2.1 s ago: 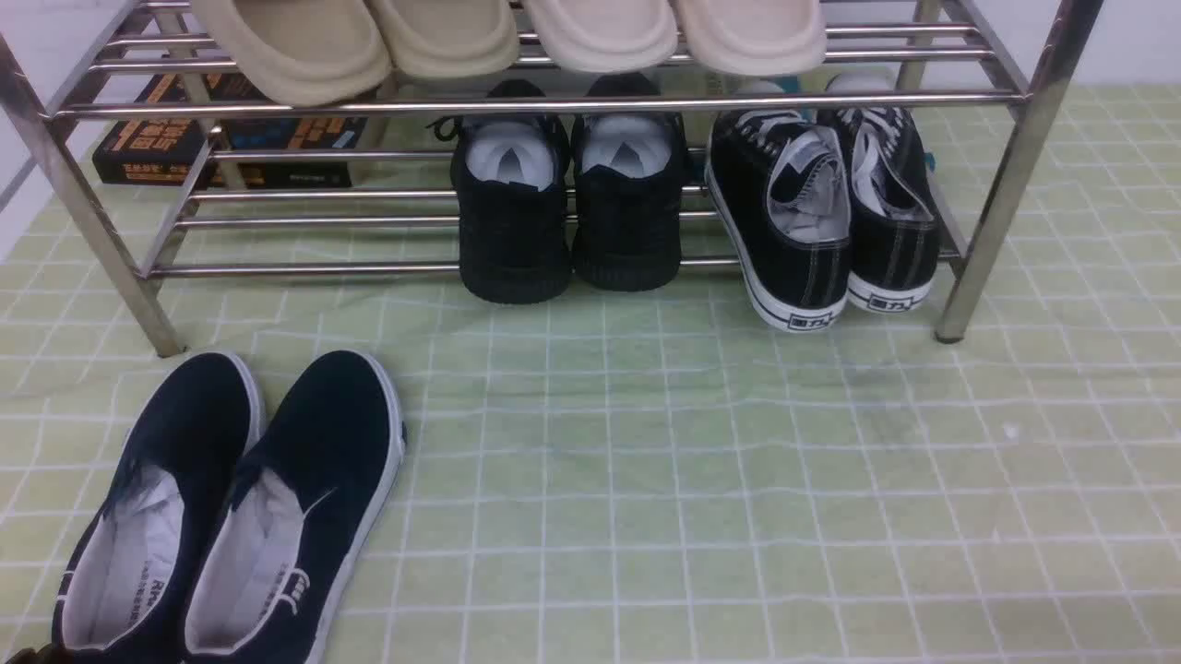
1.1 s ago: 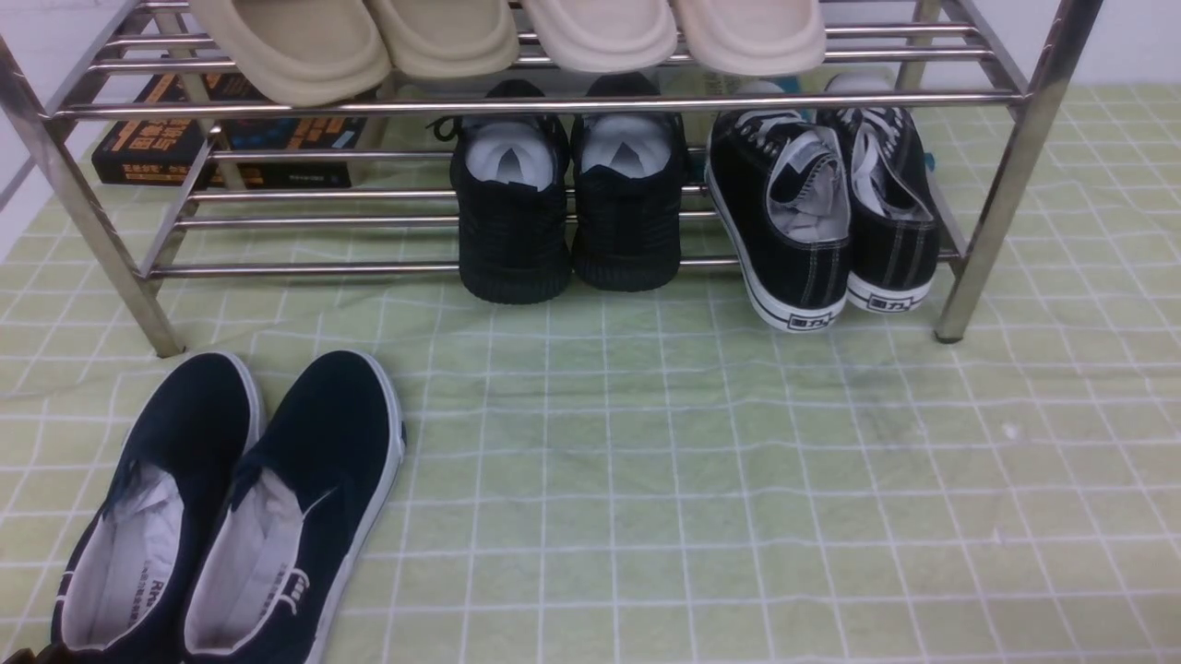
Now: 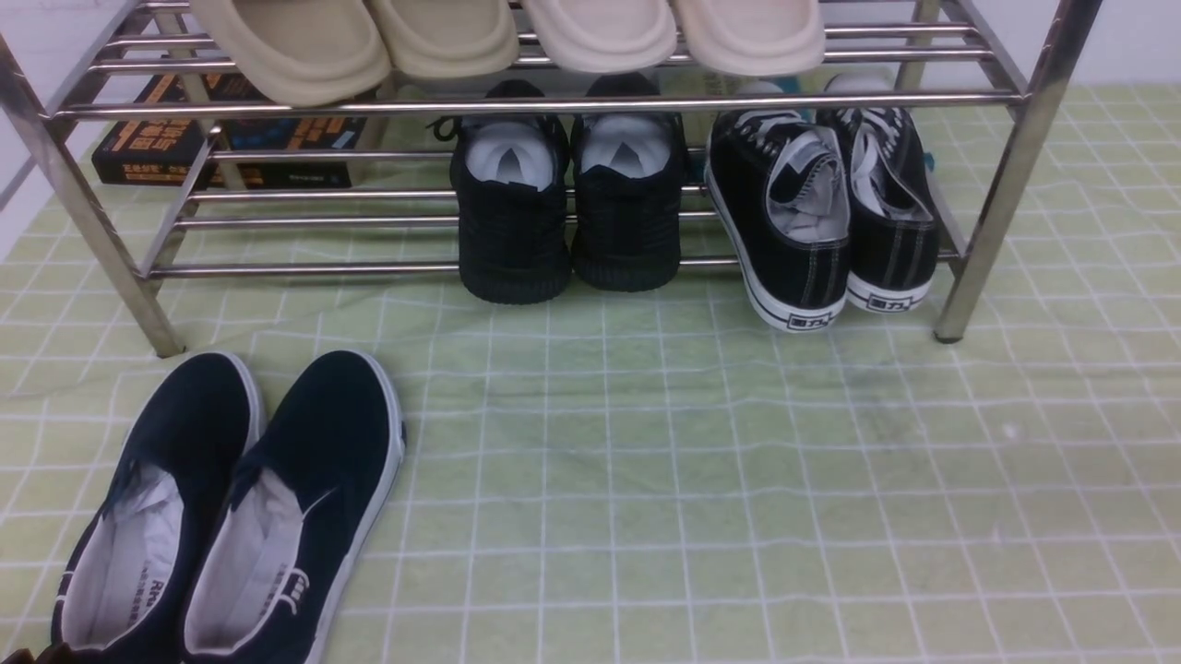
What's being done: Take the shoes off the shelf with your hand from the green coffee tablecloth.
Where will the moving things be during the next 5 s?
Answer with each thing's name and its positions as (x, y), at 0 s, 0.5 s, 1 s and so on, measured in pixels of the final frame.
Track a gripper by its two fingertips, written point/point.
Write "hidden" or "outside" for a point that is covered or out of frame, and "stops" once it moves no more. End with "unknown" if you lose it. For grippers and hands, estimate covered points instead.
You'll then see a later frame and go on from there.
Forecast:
black canvas sneaker with white toe cap: (779, 207) (779, 207) (779, 207) (779, 208) (780, 209) (798, 210) (846, 216) (951, 383) (968, 483) (905, 457) (875, 450)
robot's right gripper: outside (1102, 437)/(1103, 438) (856, 259)/(869, 257) (739, 237)/(790, 222) (736, 253)/(779, 233) (800, 243)/(802, 242) (822, 188)/(825, 188) (1013, 336)/(1017, 334) (946, 466)/(950, 464) (870, 495)/(874, 493) (855, 470)/(860, 468)

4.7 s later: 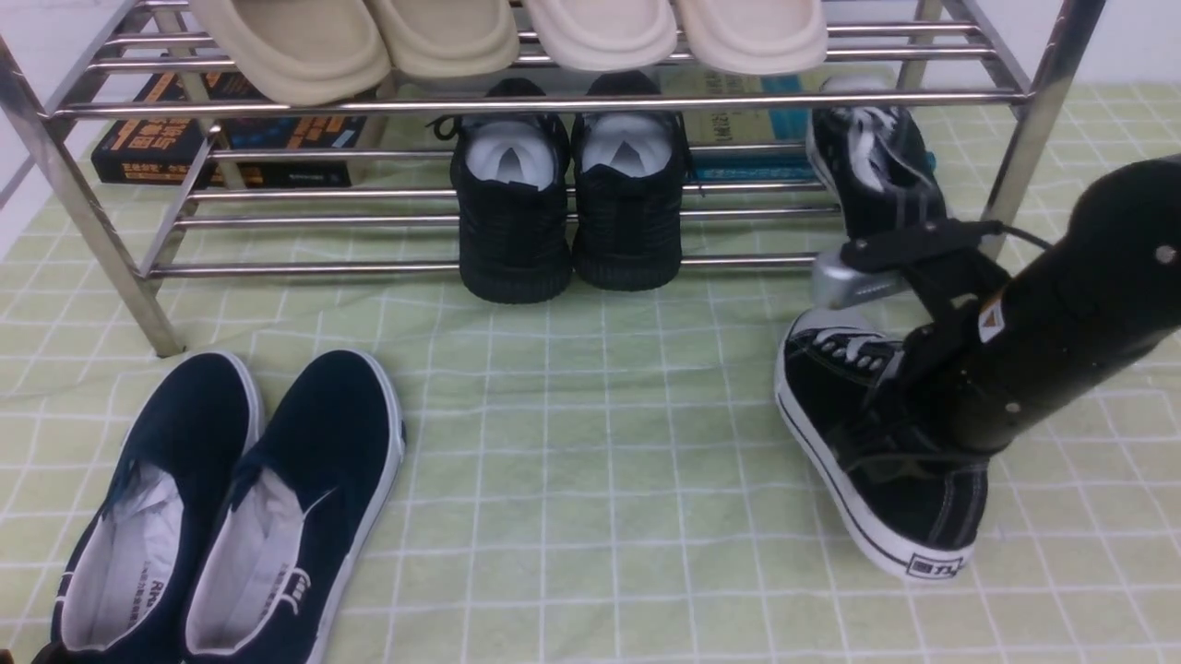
black canvas sneaker with white toe cap: (880, 446) (871, 452) (856, 476) stops
black canvas sneaker with white toe cap: (878, 194) (878, 194) (878, 194) (878, 194) (878, 194) (878, 194) (905, 226) (984, 309) (1023, 387) (1021, 435) (1031, 433)
robot's right gripper: (865, 465)/(869, 464) (845, 481)/(855, 479) (815, 534)/(878, 525) (815, 249)/(881, 226) (806, 232)/(866, 205) (828, 231)/(889, 208) (880, 232)/(883, 231) (978, 291)/(981, 289) (1102, 456)/(1106, 454) (1030, 432)/(1034, 429) (1050, 428)/(1056, 424)

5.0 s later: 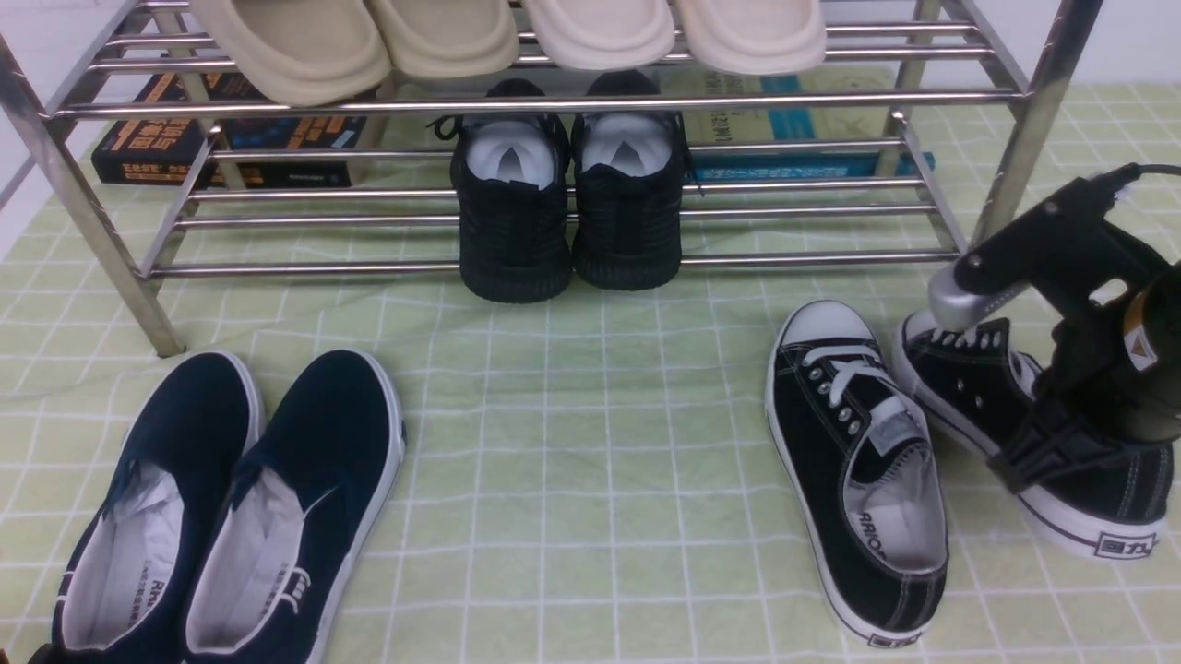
black canvas sneaker with white toe cap: (1031, 433) (1013, 470) (1006, 485) stops
robot's right gripper: (1050, 428)/(1056, 424) (998, 434)/(1016, 426) (1016, 440)/(1078, 415) (1161, 369)/(1162, 369) outside outside outside outside outside stops

